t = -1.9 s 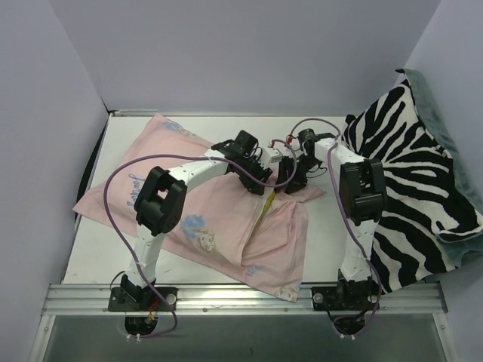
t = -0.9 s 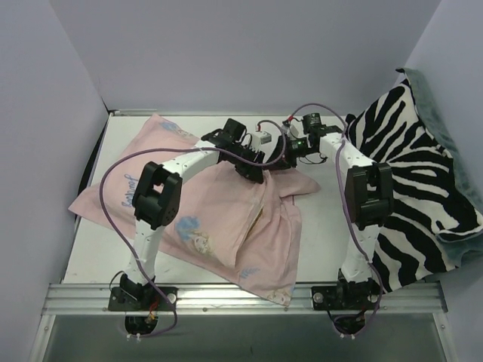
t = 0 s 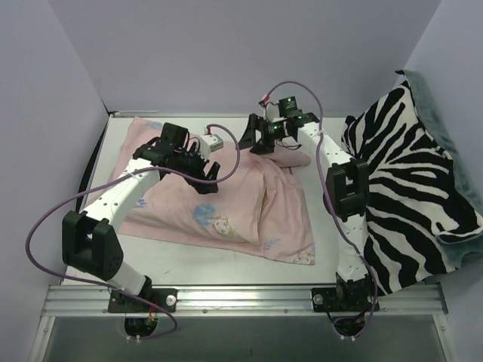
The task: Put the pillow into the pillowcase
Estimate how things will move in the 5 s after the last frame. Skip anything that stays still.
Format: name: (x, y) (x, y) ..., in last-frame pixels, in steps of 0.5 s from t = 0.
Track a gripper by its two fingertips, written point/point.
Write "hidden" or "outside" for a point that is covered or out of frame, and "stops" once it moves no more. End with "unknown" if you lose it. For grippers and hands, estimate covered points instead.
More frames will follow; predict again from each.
pink and purple pillowcase: (207, 193) (204, 192) (204, 192) (201, 190) (187, 176) (191, 183) (200, 185) (204, 185) (220, 174) (225, 170) (226, 169)
robot's left gripper: (205, 175)/(218, 189) (225, 192)/(235, 210) (225, 191)/(236, 208) (253, 205)/(259, 228) (244, 188)/(244, 188) (249, 192)/(259, 205) (172, 163)/(189, 170) (117, 194)/(137, 196) (154, 199)/(168, 203) (133, 191)/(152, 195) (129, 210)/(148, 215)
robot's right gripper: (238, 147)/(250, 153) (284, 184)/(293, 189) (262, 205)/(269, 209) (267, 208)/(268, 209) (271, 215)/(272, 216) (262, 184)/(263, 185) (244, 206)/(247, 207) (285, 197)/(303, 192) (277, 195)/(293, 193) (302, 201)/(323, 191) (310, 226)/(328, 215)

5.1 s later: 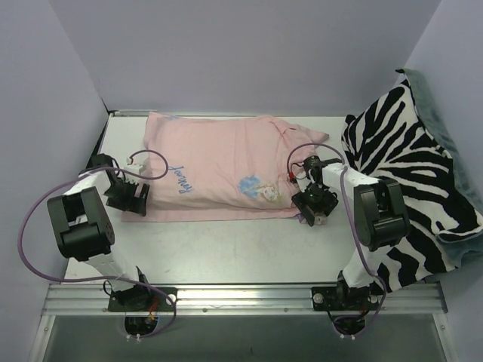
pink and purple pillowcase: (226, 169) (226, 167) (228, 164) (280, 195) (286, 208) (286, 204) (285, 196) (245, 160) (230, 194) (235, 192) (234, 182)
robot's left gripper: (127, 209)/(145, 214) (127, 196)/(127, 196) (101, 144)/(101, 144) (41, 109)/(44, 109) (191, 239)/(192, 260) (203, 246)/(198, 269) (198, 211)/(198, 211) (104, 127)/(104, 127) (76, 105)/(76, 105) (124, 108)/(132, 109) (105, 126)/(129, 127)
robot's right gripper: (311, 224)/(325, 215) (326, 198)/(327, 197) (345, 160)/(347, 159) (390, 138)/(393, 137) (368, 167)/(371, 166) (370, 174)/(373, 173) (372, 176)/(375, 175) (389, 151)/(392, 150) (399, 127)/(403, 126) (337, 113)/(356, 107) (359, 138)/(388, 131)

